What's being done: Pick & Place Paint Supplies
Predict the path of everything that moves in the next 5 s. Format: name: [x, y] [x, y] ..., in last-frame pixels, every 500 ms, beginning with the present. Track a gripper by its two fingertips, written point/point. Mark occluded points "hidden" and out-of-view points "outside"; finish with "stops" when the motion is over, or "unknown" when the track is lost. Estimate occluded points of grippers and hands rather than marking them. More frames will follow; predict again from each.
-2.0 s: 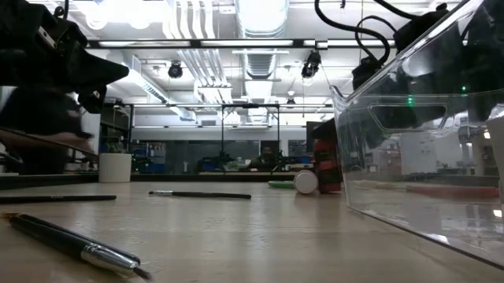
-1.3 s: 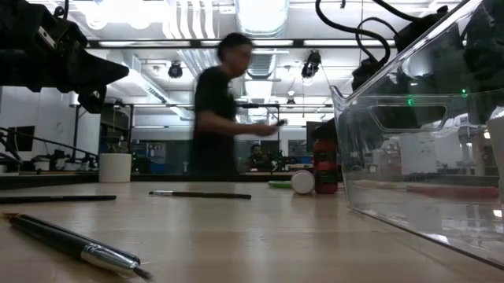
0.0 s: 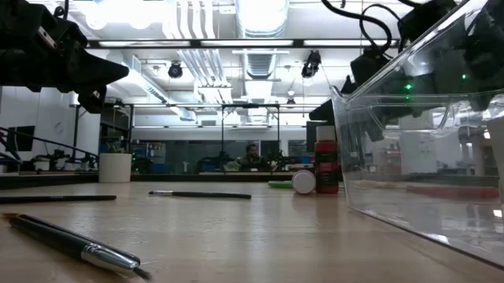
red paint bottle: [326, 160] [326, 160] [326, 160] [326, 160] [326, 160] [326, 160] [326, 160] [326, 160] [329, 153] [340, 119] [386, 74]
robot's right gripper: [309, 118]/[318, 129] [319, 106]/[327, 114] [325, 111]/[329, 118] [326, 119]/[325, 125] [327, 134]/[326, 138] [324, 137]/[323, 139] [324, 138]/[323, 139] [324, 138]/[323, 139] [326, 132]/[325, 134] [332, 88]/[332, 92] [391, 49]/[390, 56]

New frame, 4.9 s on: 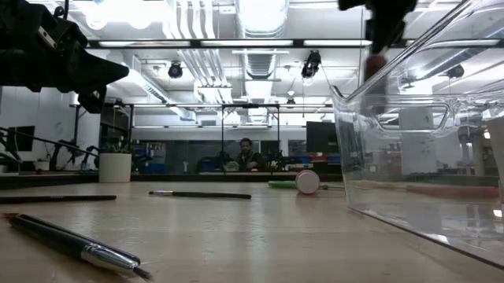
red paint bottle: [376, 79] [430, 54] hidden hidden hidden hidden hidden hidden hidden hidden hidden
robot's right gripper: [377, 53]/[376, 60] [431, 27]/[431, 35] [496, 9]/[495, 19] outside outside outside outside outside outside outside outside

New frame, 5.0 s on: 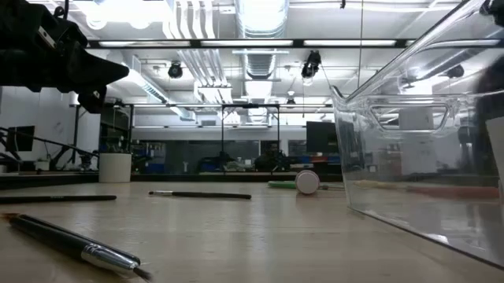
pink paint bottle: [307, 182] [307, 182] [307, 182] [307, 182] [307, 182] [307, 182] [307, 182] [307, 182] [309, 182] [312, 182] [300, 170]
robot's right gripper: outside [486, 28]/[502, 44] [413, 61]/[417, 65] [349, 71]/[329, 61] [326, 99]/[296, 88] [319, 150]/[285, 139] [321, 174]/[286, 164] [328, 194]/[289, 185] [322, 194]/[295, 188] [319, 194]/[300, 189] [302, 179]/[287, 173]

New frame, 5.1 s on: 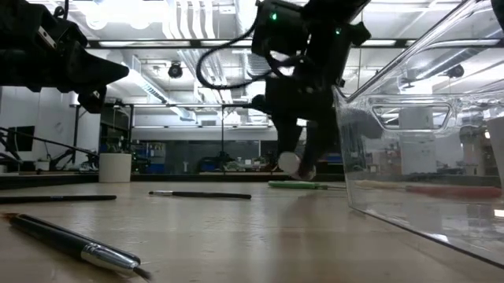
pink paint bottle: [297, 167] [272, 133] [262, 118] [253, 103] [253, 97] [255, 94] [240, 104] [240, 131] [240, 158] stops
robot's right gripper: [296, 173]/[282, 167] [264, 132]/[255, 128] [222, 61]/[218, 66] [242, 75]/[239, 80] [250, 85]/[247, 92] [249, 70]/[245, 79] [235, 78]/[233, 87] [233, 121]/[232, 129] [233, 139]/[233, 146] stops

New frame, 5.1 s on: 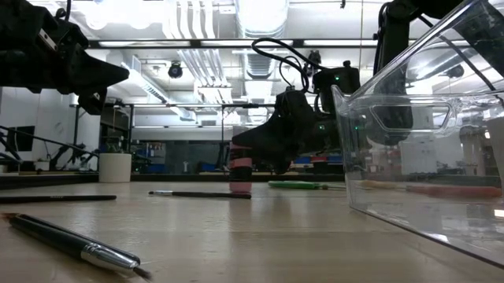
pink paint bottle: [240, 160] [240, 160] [239, 160] [239, 160] [239, 160] [239, 160] [239, 160] [239, 160] [239, 160] [239, 160] [254, 140]
robot's right gripper: [233, 142]/[234, 149] [231, 139]/[232, 149] [231, 130]/[231, 148] [239, 100]/[239, 117] [248, 69]/[247, 86] [238, 101]/[238, 115] [233, 123]/[233, 134] [240, 130]/[240, 139] [237, 131]/[237, 137] stops

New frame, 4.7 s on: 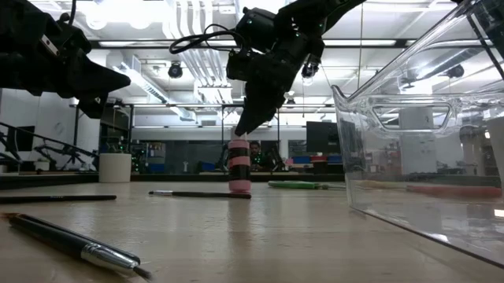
pink paint bottle: [239, 160] [263, 127] [287, 94] [323, 61] [409, 36] [486, 31] hidden hidden hidden hidden hidden
robot's right gripper: [237, 133]/[237, 136] [239, 132]/[239, 134] [257, 80]/[257, 84] [320, 33]/[321, 39] [406, 3]/[409, 11] outside outside outside outside outside outside

